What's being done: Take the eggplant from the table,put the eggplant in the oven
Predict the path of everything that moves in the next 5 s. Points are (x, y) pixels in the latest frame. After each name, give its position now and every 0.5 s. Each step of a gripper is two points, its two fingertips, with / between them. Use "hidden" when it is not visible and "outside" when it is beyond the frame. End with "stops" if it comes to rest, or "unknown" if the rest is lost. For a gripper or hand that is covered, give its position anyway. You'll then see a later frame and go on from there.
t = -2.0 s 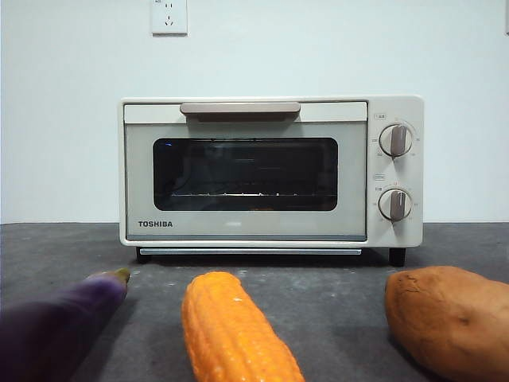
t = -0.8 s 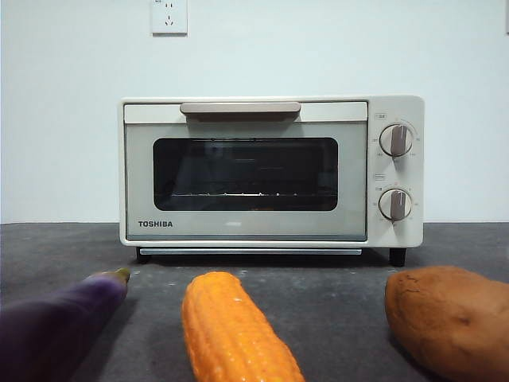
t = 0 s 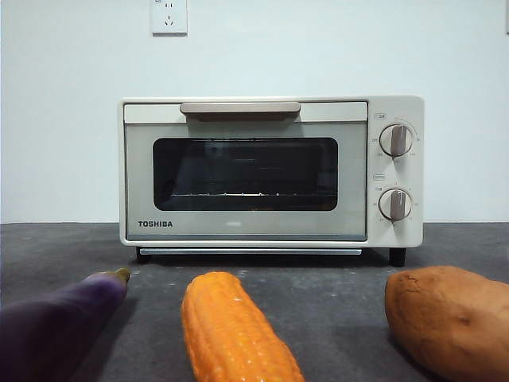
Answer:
purple eggplant: (54, 330) (54, 330) (54, 330) (54, 330) (58, 335) (129, 181) hidden hidden hidden hidden hidden
oven door with glass window: (246, 171) (246, 171) (246, 171) (246, 171) (246, 171) (246, 171) (246, 171) (246, 171) (246, 171) (244, 170) (238, 249)
left gripper: outside outside outside outside outside outside (53, 34)/(57, 29) (166, 47)/(171, 42) (231, 95)/(236, 91) (241, 111)/(247, 106) (238, 133)/(246, 130)
right gripper: outside outside (216, 100)/(134, 29) (151, 212)/(50, 180) (99, 306)/(7, 307) (112, 197)/(45, 207) outside outside outside outside outside

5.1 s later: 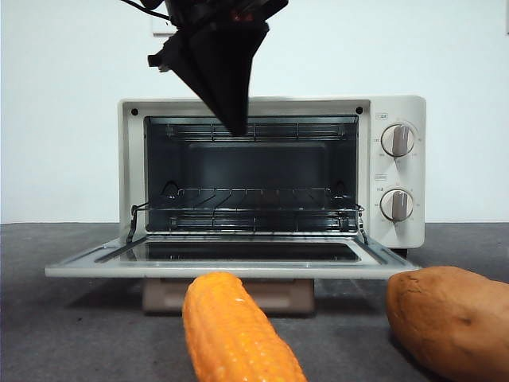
purple eggplant: hidden hidden (284, 98) (258, 163) (281, 180) (286, 182) (286, 182) (286, 182) (286, 182) (289, 180) (287, 171)
oven door with glass window: (237, 260) (237, 256) (237, 256) (237, 256) (237, 256) (237, 256) (237, 256) (237, 256) (237, 256) (240, 250) (241, 221)
left gripper: (237, 136)/(246, 133) (133, 120)/(143, 116) (32, 135)/(39, 129) (3, 155)/(10, 149) (4, 155)/(10, 149) (9, 162)/(16, 156) (32, 212)/(40, 206) (45, 283)/(54, 276) (67, 298)/(76, 291) (81, 285)/(89, 277) (92, 246)/(99, 238)
right gripper: outside outside (246, 109)/(239, 116) (229, 171)/(219, 180) (238, 184)/(230, 192) (236, 173)/(228, 182) (223, 126)/(217, 134) outside outside outside outside

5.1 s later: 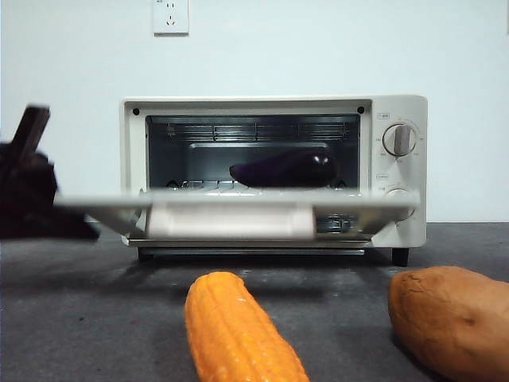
oven door with glass window: (241, 216) (246, 170) stops
left gripper: (93, 241)/(100, 233) (120, 139)/(124, 132) (110, 59)/(115, 53) (59, 67)/(64, 61) (21, 131)/(27, 123) (19, 132)/(25, 123) outside outside outside outside outside
right gripper: outside outside (454, 21)/(450, 24) (464, 90)/(470, 97) (494, 90)/(498, 98) (502, 92)/(506, 100) (502, 89)/(506, 97) (502, 89)/(506, 96) (501, 88)/(505, 95) (500, 85)/(504, 94) outside

